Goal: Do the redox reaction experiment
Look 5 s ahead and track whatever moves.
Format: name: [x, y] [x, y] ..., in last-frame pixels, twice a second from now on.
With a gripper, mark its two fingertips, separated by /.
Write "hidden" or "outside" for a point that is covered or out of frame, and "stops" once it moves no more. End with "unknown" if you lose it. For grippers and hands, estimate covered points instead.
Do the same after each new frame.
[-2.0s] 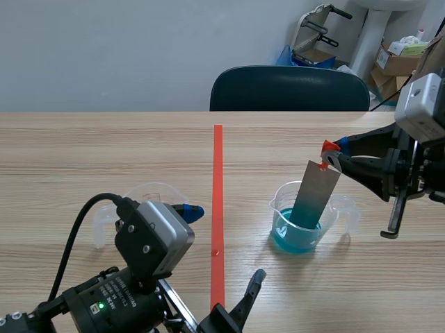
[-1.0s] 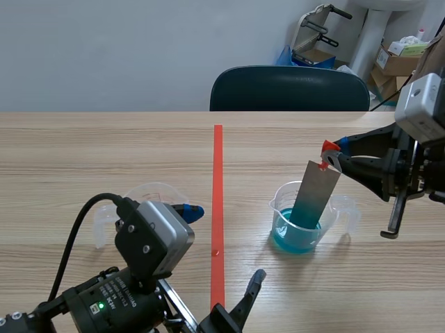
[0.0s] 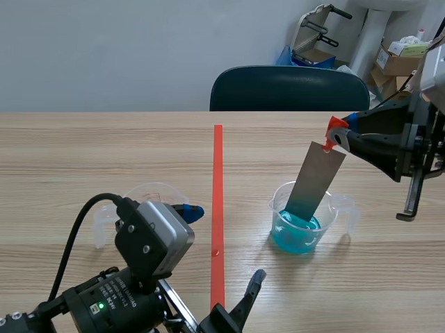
metal strip with red clip: [316, 180] [323, 155] [332, 137] [333, 139] stops
robot's right gripper: [339, 128]/[340, 127] [352, 96]/[352, 95] [358, 66]/[359, 64] stops

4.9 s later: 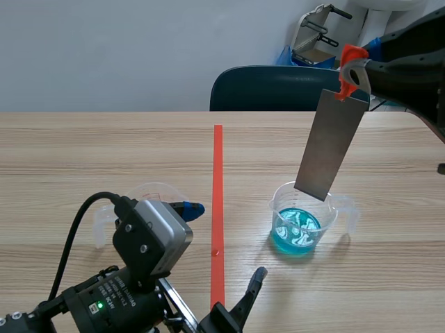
robot's left gripper: [198, 214]/[253, 265] [198, 214]/[253, 265] [212, 211]/[256, 251] [259, 179]/[259, 179] [280, 187]/[280, 187] [284, 191]/[284, 191] [260, 198]/[272, 207] [213, 212]/[261, 253] [198, 204]/[251, 246] stops

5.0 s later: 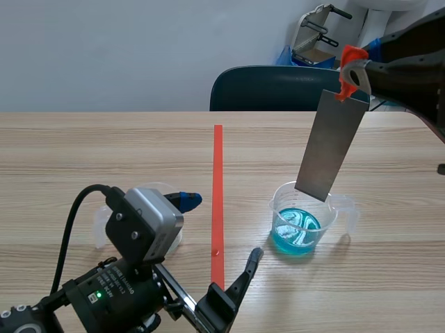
metal strip with red clip: [331, 141] [331, 141] [331, 141] [331, 141] [331, 141] [331, 141] [324, 160] [316, 185] [311, 199] stops
robot's right gripper: [358, 66]/[358, 64] [358, 66]/[358, 64] [358, 66]/[358, 64] [358, 66]/[358, 64] [358, 66]/[358, 64] [358, 66]/[358, 64] [354, 84]/[354, 83] [331, 147]/[332, 145] [326, 160]/[326, 159] stops

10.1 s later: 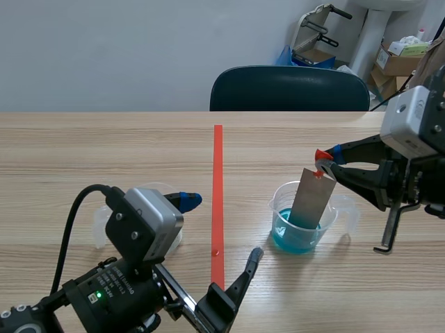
metal strip with red clip: [311, 198] [311, 198] [311, 198] [311, 198] [311, 195] [313, 178] [316, 162] [334, 142] stops
robot's right gripper: [326, 159]/[327, 158] [326, 159]/[327, 158] [326, 159]/[327, 158] [326, 159]/[327, 158] [326, 159]/[327, 158] [325, 123]/[325, 122] [339, 97]/[339, 95] [357, 69]/[357, 67] stops

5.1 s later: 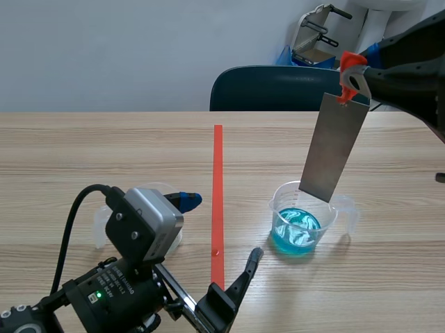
robot's left gripper: [195, 203]/[248, 245] [195, 203]/[248, 245] [195, 203]/[248, 245] [195, 203]/[248, 245] [195, 203]/[248, 245] [195, 203]/[248, 245] [231, 199]/[234, 201] [256, 188]/[256, 188] [277, 192]/[277, 192] [277, 191]/[277, 191] [242, 186]/[242, 186]

